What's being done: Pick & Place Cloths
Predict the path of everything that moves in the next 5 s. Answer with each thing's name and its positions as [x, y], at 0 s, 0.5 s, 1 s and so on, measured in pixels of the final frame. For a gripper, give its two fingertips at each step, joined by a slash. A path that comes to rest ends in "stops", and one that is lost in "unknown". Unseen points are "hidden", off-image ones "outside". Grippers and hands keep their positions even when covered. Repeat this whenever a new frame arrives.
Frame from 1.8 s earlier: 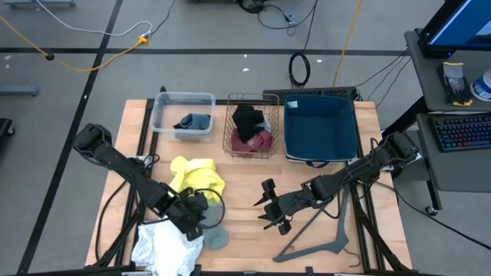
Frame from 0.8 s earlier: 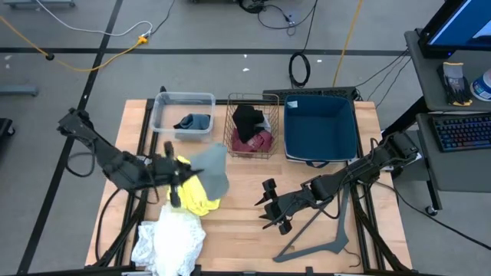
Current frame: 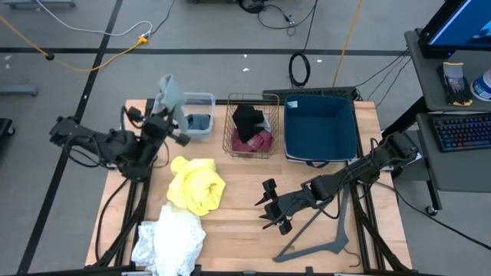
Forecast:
grey-green sock: [170, 101] [166, 92] [166, 90] [171, 104] [176, 112] [180, 118] [181, 121] stops
robot's left gripper: [174, 105]/[174, 105] [168, 92]/[168, 92] [168, 88]/[168, 88] [168, 94]/[168, 94] [175, 108]/[175, 108] [180, 120]/[180, 120] [180, 123]/[180, 124] [176, 119]/[182, 124] [177, 116]/[188, 124] [190, 148]/[195, 159] [179, 163]/[185, 173]

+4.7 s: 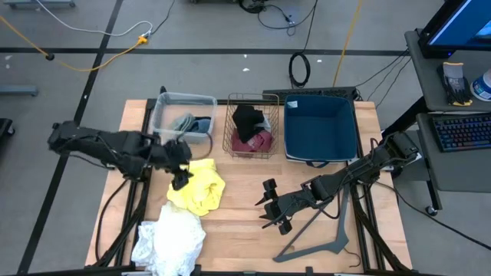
yellow cloth: [196, 185] [197, 186] [199, 187] [201, 189] [209, 188] [217, 188] [225, 187] [231, 184] [238, 181] [246, 181] [253, 182]
robot's left gripper: [189, 163]/[193, 174] [180, 163]/[186, 173] [184, 170]/[189, 180] [193, 180]/[199, 191] [204, 185]/[204, 187] [217, 189]/[217, 191] [222, 180]/[222, 182] [223, 171]/[223, 173] [227, 171]/[228, 173] [238, 175]/[238, 178] [247, 174]/[248, 177]
robot's right gripper: [259, 216]/[256, 205] [259, 216]/[256, 205] [260, 216]/[256, 205] [259, 216]/[256, 205] [259, 214]/[255, 203] [255, 215]/[252, 204] [245, 203]/[244, 193] [252, 186]/[256, 177] [256, 188]/[261, 169] [252, 182]/[254, 162] [254, 196]/[252, 178]

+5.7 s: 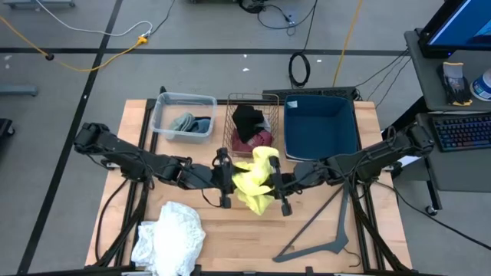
yellow cloth: [255, 180] [251, 182] [269, 153] [308, 116] [315, 108] [323, 111] [318, 119] [313, 128] [313, 134] stops
robot's left gripper: [249, 171]/[250, 180] [235, 155]/[238, 170] [216, 151]/[220, 165] [211, 148]/[215, 161] [210, 148]/[214, 161] [210, 150]/[214, 164] [211, 150]/[215, 164] [212, 152]/[216, 165] [212, 153]/[216, 167] [212, 156]/[215, 170] [213, 159]/[215, 173]
robot's right gripper: [255, 192]/[254, 191] [255, 178]/[255, 177] [282, 147]/[282, 145] [309, 111]/[310, 110] [315, 98]/[316, 97] [333, 99]/[334, 98] [322, 111]/[324, 110] [316, 118]/[317, 117] [314, 125]/[315, 125] [311, 132]/[315, 129] [307, 139]/[316, 131]

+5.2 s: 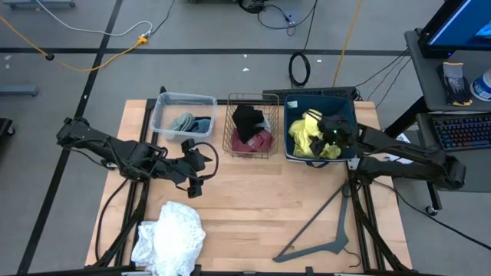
white patterned cloth: [170, 242] [170, 242] [170, 242] [170, 242] [170, 242] [170, 242] [175, 236] [187, 226] [211, 212] [229, 198] [239, 188]
robot's left gripper: [213, 160]/[215, 174] [213, 166]/[214, 180] [203, 195]/[204, 208] [184, 219]/[191, 227] [177, 225]/[186, 232] [171, 230]/[181, 238] [182, 227]/[187, 234] [210, 216]/[210, 217] [230, 199]/[230, 200] [242, 185]/[242, 186] [249, 169]/[249, 169]
robot's right gripper: [309, 137]/[317, 129] [310, 134]/[318, 126] [308, 135]/[313, 125] [308, 135]/[313, 125] [308, 135]/[313, 125] [308, 138]/[311, 128] [308, 139]/[311, 128] [308, 139]/[311, 128] [307, 147]/[307, 136] [302, 168]/[295, 153] [282, 184]/[277, 168]

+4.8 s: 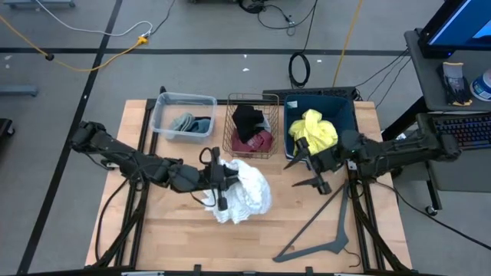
white patterned cloth: [238, 191] [242, 185] [244, 185] [243, 188] [244, 188] [251, 186] [258, 184] [275, 155] [307, 118] [315, 106] [321, 107]
robot's left gripper: [247, 175]/[247, 176] [250, 165]/[250, 165] [254, 166]/[254, 166] [258, 174]/[258, 175] [258, 180]/[258, 180] [256, 179]/[256, 185] [240, 173]/[239, 182] [227, 176]/[226, 183] stops
robot's right gripper: [292, 183]/[284, 167] [274, 187]/[270, 169] [264, 191]/[259, 170] [248, 193]/[244, 173] [246, 186]/[245, 179] [249, 186]/[249, 184] [262, 178]/[262, 176] [288, 144]/[289, 143] [324, 104]/[325, 103] [322, 87]/[323, 87] [337, 73]/[337, 72]

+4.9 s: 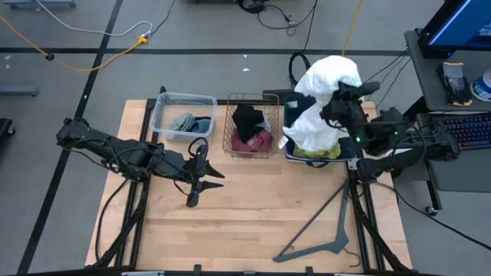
white patterned cloth: [321, 106] [321, 112] [322, 119] [323, 124] [322, 125] stops
robot's left gripper: [225, 177]/[224, 185] [225, 177]/[224, 185] [225, 177]/[224, 185] [225, 177]/[224, 185] [224, 179]/[223, 186] [223, 183]/[221, 191] [223, 183]/[221, 191] [223, 183]/[221, 191] [219, 182]/[218, 189] [209, 174]/[207, 182] [191, 171]/[189, 178]
robot's right gripper: [334, 75]/[334, 75] [328, 82]/[328, 81] [318, 104]/[319, 103] [307, 120]/[308, 119] [306, 135]/[306, 135] [300, 140]/[305, 136] [299, 138]/[306, 132] [297, 142]/[304, 132] [301, 142]/[306, 133] [302, 149]/[303, 146] [304, 155]/[304, 155]

